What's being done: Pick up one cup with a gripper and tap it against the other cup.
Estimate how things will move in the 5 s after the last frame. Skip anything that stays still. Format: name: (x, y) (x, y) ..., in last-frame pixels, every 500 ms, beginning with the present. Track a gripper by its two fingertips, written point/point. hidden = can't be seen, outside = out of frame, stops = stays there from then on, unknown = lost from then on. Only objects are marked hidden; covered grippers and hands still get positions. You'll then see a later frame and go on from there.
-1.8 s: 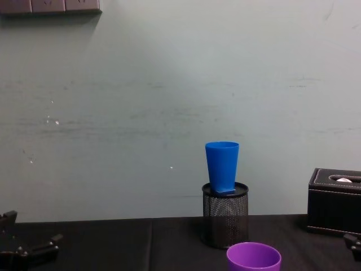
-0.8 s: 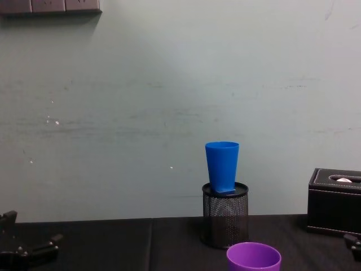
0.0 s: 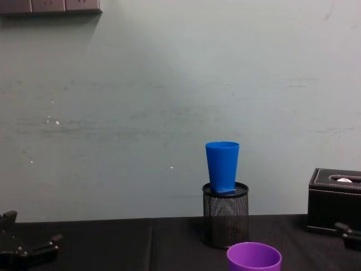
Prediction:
purple plastic cup: (253, 270) (253, 270) (253, 270) (253, 270) (252, 270) (248, 270) (249, 270) (249, 270) (248, 270) (249, 257) (251, 230)
right gripper: (337, 227)/(360, 205) (322, 222)/(360, 200) (288, 270)/(326, 255) (256, 270)/(295, 263) (238, 270)/(275, 258) (228, 270)/(261, 252) (226, 270)/(254, 246) (225, 270)/(252, 246) (227, 269)/(252, 247) (228, 252)/(253, 230) (230, 219)/(256, 199)

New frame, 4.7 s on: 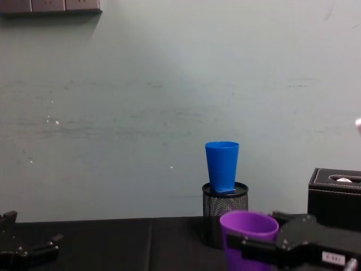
purple plastic cup: (249, 248) (253, 218) (250, 199) (248, 192) stops
right gripper: (228, 241)/(254, 219) (231, 204)/(257, 186) (228, 183)/(255, 168) (226, 176)/(254, 161) stops

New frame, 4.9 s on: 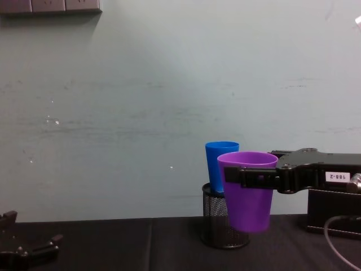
purple plastic cup: (248, 190) (248, 190) (247, 192) (246, 193) (243, 189) (237, 176) (233, 162) (230, 150) stops
right gripper: (226, 174)/(253, 159) (226, 174)/(253, 159) (225, 175)/(252, 161) (224, 176)/(251, 163) (222, 172)/(248, 160) (218, 161)/(243, 151) (215, 147)/(239, 139) (213, 134)/(236, 128) stops

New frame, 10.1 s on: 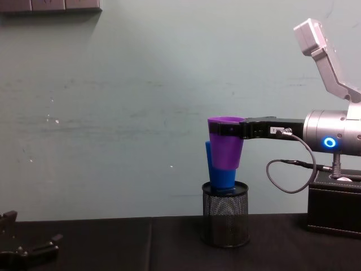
purple plastic cup: (226, 142) (226, 142) (223, 143) (222, 145) (227, 150) (237, 153) (241, 162) (241, 173) stops
right gripper: (210, 128)/(231, 123) (210, 128)/(231, 123) (208, 127)/(229, 123) (206, 129)/(228, 124) (210, 131)/(234, 125) (218, 131)/(244, 125) (221, 141)/(247, 133) (220, 153)/(245, 142) stops

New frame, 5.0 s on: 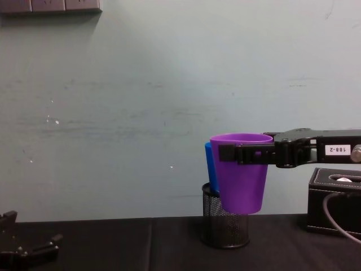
purple plastic cup: (241, 172) (241, 172) (241, 172) (241, 177) (240, 203) (249, 232) (257, 260) (256, 259) (256, 259) (253, 264) (253, 270)
right gripper: (221, 152)/(246, 141) (221, 152)/(246, 141) (221, 152)/(246, 141) (220, 158)/(245, 146) (219, 188)/(244, 169) (228, 223)/(252, 198) (236, 258)/(261, 227) (235, 254)/(260, 228) (234, 252)/(259, 230) (231, 258)/(257, 237) (232, 264)/(257, 243)

